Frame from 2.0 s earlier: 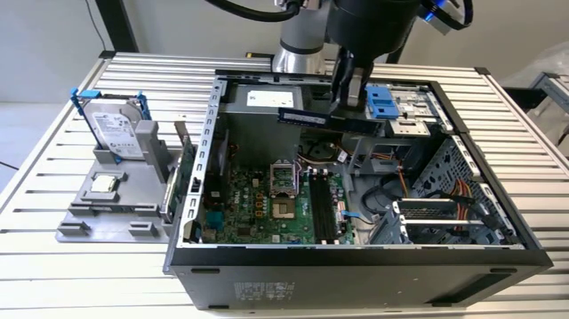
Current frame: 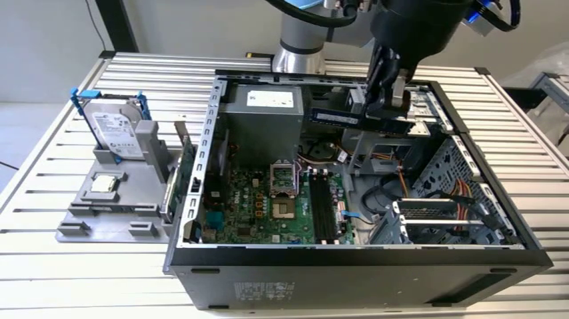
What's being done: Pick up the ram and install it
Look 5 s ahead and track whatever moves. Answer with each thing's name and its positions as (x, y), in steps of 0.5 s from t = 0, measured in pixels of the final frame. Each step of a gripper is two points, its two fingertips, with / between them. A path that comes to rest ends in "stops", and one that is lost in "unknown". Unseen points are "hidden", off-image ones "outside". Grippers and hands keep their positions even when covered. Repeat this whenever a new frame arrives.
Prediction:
RAM stick: (363, 122) (370, 122) (375, 122) stops
gripper: (366, 123)/(366, 123) (374, 123)/(374, 123) (379, 123)/(379, 123) stops

